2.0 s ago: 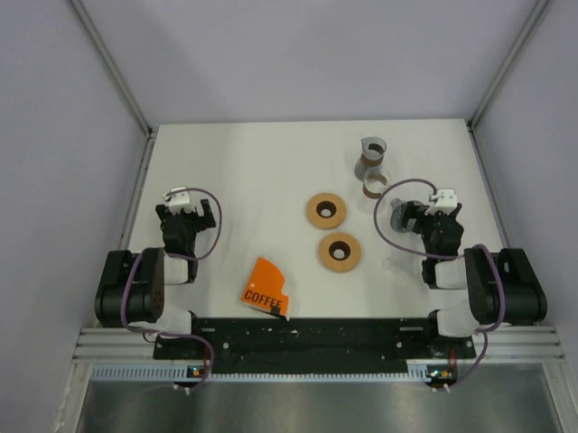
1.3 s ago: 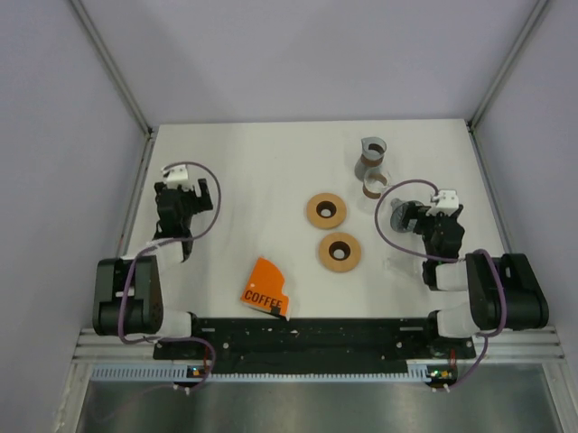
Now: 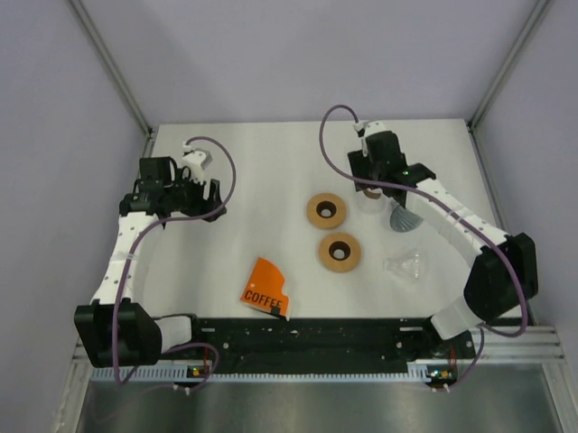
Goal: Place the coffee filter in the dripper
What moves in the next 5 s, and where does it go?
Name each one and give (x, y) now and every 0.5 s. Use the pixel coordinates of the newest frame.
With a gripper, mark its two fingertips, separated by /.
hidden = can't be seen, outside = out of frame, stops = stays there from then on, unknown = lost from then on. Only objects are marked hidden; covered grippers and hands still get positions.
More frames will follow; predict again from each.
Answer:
clear glass carafe with brown band: (373, 189) (373, 189) (361, 184) (331, 186) (289, 212) (286, 220) stops
wooden dripper holder ring: (326, 210) (326, 210) (326, 210) (326, 210) (326, 210) (326, 210) (326, 210) (326, 210) (326, 210) (326, 211) (307, 168)
robot's left gripper: (205, 202)/(226, 210) (204, 204)/(225, 211) (205, 204)/(225, 211) (206, 206)/(226, 212) (204, 206)/(224, 212) (204, 206)/(224, 212) (204, 206)/(224, 212) (203, 207)/(224, 213) (203, 207)/(224, 213) (203, 208)/(224, 213) (223, 185)/(242, 194)
robot's right gripper: (360, 178)/(382, 172) (377, 178)/(395, 174) (380, 177)/(380, 177) (341, 166)/(341, 166) (294, 200)/(295, 200) (294, 209)/(294, 209) (285, 213)/(300, 202) (327, 178)/(353, 172) (328, 208)/(349, 202) (335, 209)/(341, 207) (320, 160)/(330, 155)

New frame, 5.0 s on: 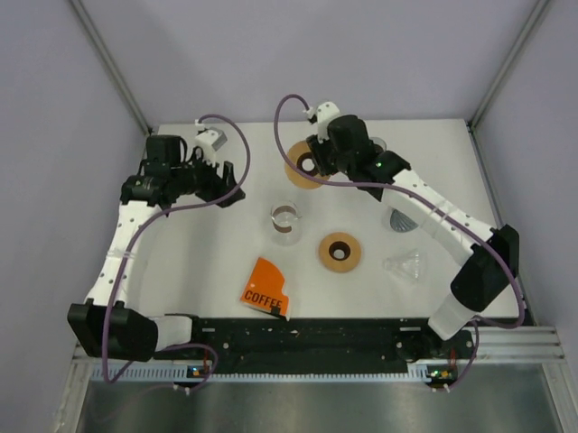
wooden dripper holder ring: (305, 165) (287, 171) (282, 178) (276, 185) (278, 197) (283, 198) (286, 197) (287, 199) (288, 205) (280, 205) (279, 206)
robot's left gripper: (226, 184)/(244, 194) (250, 181)/(269, 193) (261, 183)/(270, 186) (267, 189)/(269, 190) (266, 200)/(268, 201) (267, 201)/(269, 202) (274, 199)/(276, 198) (274, 200)/(276, 199) (253, 192)/(263, 189) (248, 194)/(259, 191) (248, 195)/(259, 193)
robot's right gripper: (318, 159)/(328, 153) (295, 166)/(305, 159) (284, 173)/(292, 166) (282, 184)/(299, 170) (299, 177)/(319, 163) (296, 186)/(312, 173) (297, 190)/(311, 180) (295, 193)/(299, 191) (298, 205)/(305, 201) (288, 201)/(295, 198) (287, 201)/(294, 198)

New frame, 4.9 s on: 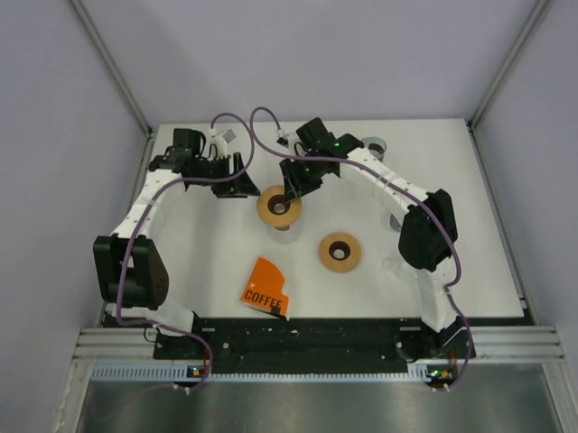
grey ribbed cone dripper: (406, 215) (406, 215) (406, 215) (406, 215) (406, 215) (406, 214) (403, 210) (393, 205) (382, 173) (343, 153) (293, 169)
robot's left gripper: (248, 195)/(259, 193) (249, 201)/(261, 198) (251, 202)/(263, 199) (250, 202)/(262, 200) (248, 200)/(260, 199) (247, 199)/(259, 198) (247, 199)/(259, 198) (247, 199)/(259, 198) (245, 198)/(257, 198) (238, 169)/(253, 171) (228, 151)/(253, 157)
robot's right gripper: (287, 201)/(294, 198) (287, 202)/(298, 197) (285, 205)/(301, 196) (296, 184)/(318, 174) (361, 174)/(393, 170) (390, 194)/(417, 201) (388, 205)/(400, 208) (387, 208)/(388, 208) (371, 187)/(372, 187) (330, 170)/(330, 169) (302, 182)/(302, 181)

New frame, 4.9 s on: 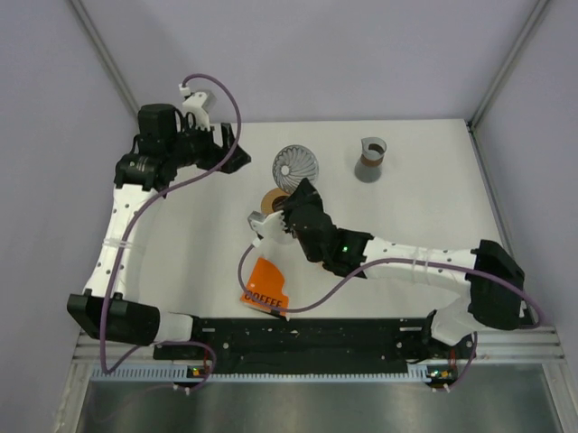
grey ribbed cone dripper: (295, 168) (281, 176) (279, 180) (273, 179) (273, 181) (273, 182) (274, 186) (277, 188) (281, 190) (283, 194) (281, 195)
robot's left gripper: (225, 152)/(250, 157) (244, 156)/(265, 164) (266, 170)/(266, 170) (256, 171)/(256, 171) (259, 177)/(259, 177) (259, 178)/(259, 178) (261, 185)/(261, 185) (263, 186)/(263, 186) (265, 187)/(265, 187) (268, 192)/(268, 192) (267, 194)/(267, 194)
robot's right gripper: (305, 179)/(305, 179) (292, 186)/(291, 185) (290, 190)/(290, 189) (282, 205)/(287, 172) (292, 153)/(318, 133) (289, 178)/(302, 171) (292, 179)/(292, 179) (293, 180)/(294, 180) (297, 182)/(298, 181) (299, 187)/(300, 187) (298, 188)/(299, 187)

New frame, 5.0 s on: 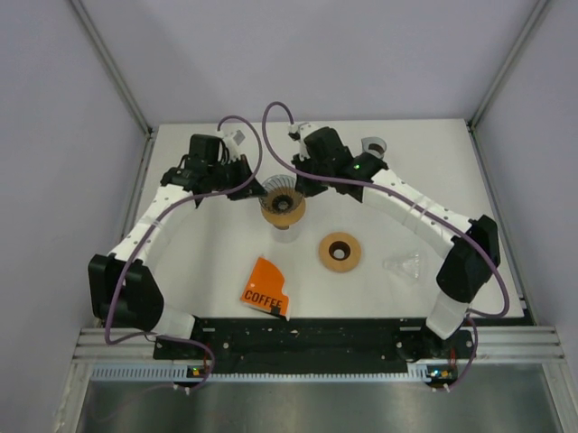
orange coffee filter box: (266, 290) (266, 290) (266, 290) (266, 290) (266, 290) (266, 290) (266, 290) (266, 290) (265, 290) (262, 292) (255, 294)
robot's left gripper: (267, 194)/(267, 194) (264, 190)/(264, 190) (263, 187)/(263, 187) (263, 185)/(263, 185) (264, 182)/(267, 181) (257, 181)/(264, 179) (243, 173)/(256, 171) (226, 175)/(244, 177) (219, 184)/(237, 187) stops
robot's right gripper: (299, 188)/(299, 187) (295, 183)/(296, 183) (293, 182)/(294, 181) (292, 179)/(293, 178) (290, 188)/(296, 185) (289, 186)/(303, 179) (293, 182)/(316, 170) (281, 250)/(300, 227) (279, 289)/(297, 271) (271, 302)/(286, 285) (266, 289)/(270, 286)

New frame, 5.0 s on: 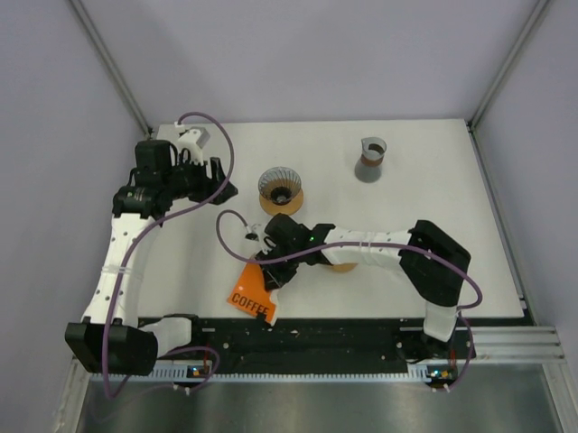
orange coffee filter box: (254, 294) (266, 271) (273, 258) hidden (278, 257) stops
robot's left gripper: (218, 186)/(236, 190) (220, 191)/(238, 196) (224, 194)/(240, 200) (228, 205)/(243, 210) (232, 207)/(247, 213) (244, 214)/(256, 221) (249, 220)/(260, 225) stops
robot's right gripper: (266, 289)/(269, 286) (268, 275)/(268, 275) (279, 261)/(279, 261) (275, 275)/(279, 263) (275, 269)/(280, 258) (289, 256)/(292, 251) (286, 257)/(288, 253) (288, 256)/(290, 254) (290, 258)/(292, 255) (297, 262)/(299, 258) (296, 262)/(297, 260)

